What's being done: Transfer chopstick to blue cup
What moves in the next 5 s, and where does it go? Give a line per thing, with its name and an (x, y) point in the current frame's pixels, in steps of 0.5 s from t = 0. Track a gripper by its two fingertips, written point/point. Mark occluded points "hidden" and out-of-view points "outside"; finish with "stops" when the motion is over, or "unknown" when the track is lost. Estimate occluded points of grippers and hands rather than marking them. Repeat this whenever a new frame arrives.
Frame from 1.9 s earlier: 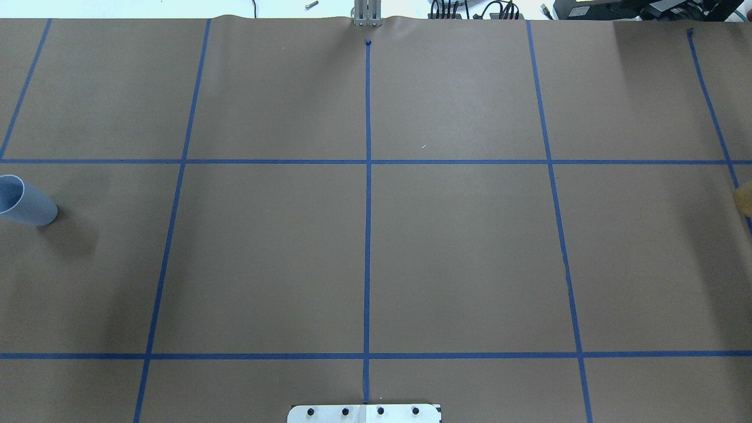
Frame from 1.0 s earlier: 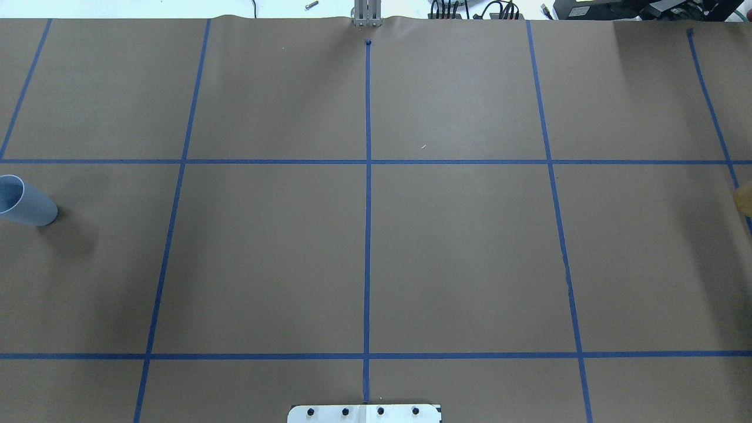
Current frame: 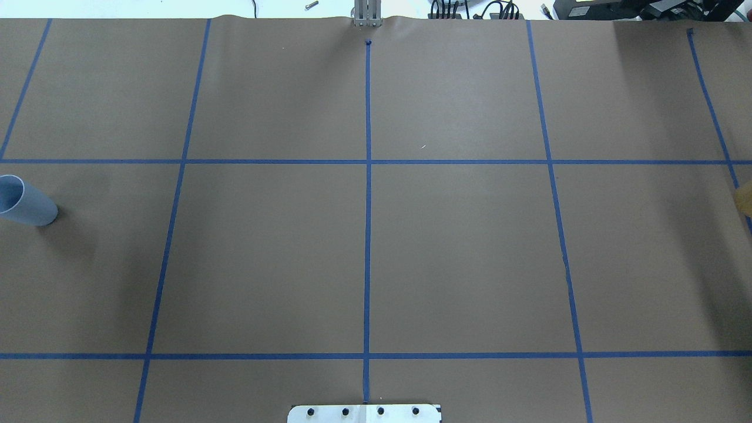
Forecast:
blue cup: (25, 201) (25, 201) (25, 201) (25, 201) (26, 200) (32, 197) (70, 161) (184, 138) (312, 168) (374, 210) (371, 219)
robot's left gripper: outside outside outside outside/(12, 197) (5, 201)/(11, 203) (16, 199)/(18, 200) (49, 167)/(51, 167) (165, 137)/(167, 137) (292, 172)/(295, 171) (352, 213)/(355, 213) (350, 224)/(353, 224)
robot's right gripper: outside (723, 155)/outside (707, 159)/outside stops

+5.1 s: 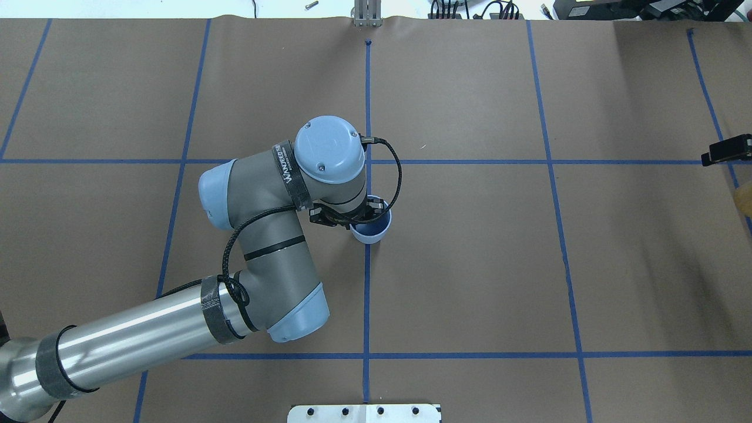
robot's left gripper: (350, 225)/(353, 224) (338, 211)/(368, 208) (242, 144)/(291, 145) (66, 65)/(111, 80) outside outside outside stops
robot's right gripper: (706, 160)/outside (706, 160)/outside (707, 161)/outside (728, 162)/outside outside outside outside outside outside outside outside

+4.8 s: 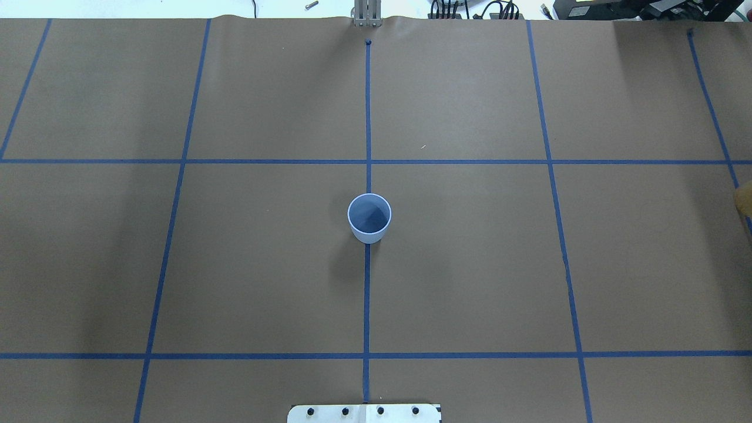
pink chopstick: hidden hidden hidden hidden (627, 98) (509, 124) (417, 152) (397, 181) (392, 197) stops
robot's right gripper: outside outside outside outside (646, 26)/(650, 29) (516, 66)/(521, 69) (449, 104)/(453, 108) (428, 136)/(432, 139) (417, 156)/(422, 159) (404, 136)/(436, 156) (471, 76)/(526, 90)

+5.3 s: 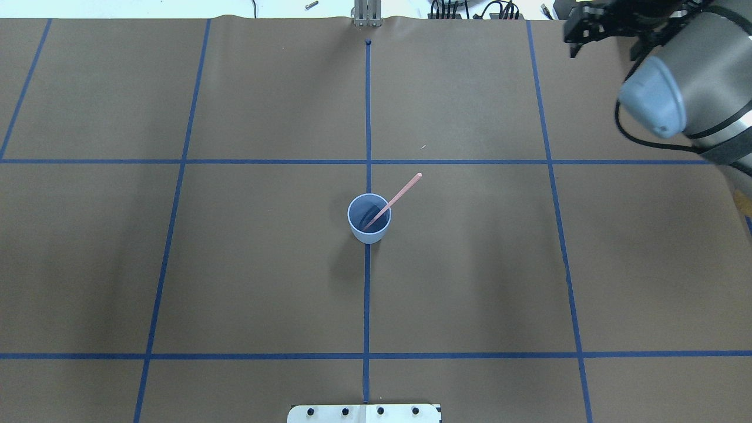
robot's right gripper: (570, 54)/(626, 57) (719, 91)/outside outside outside stops

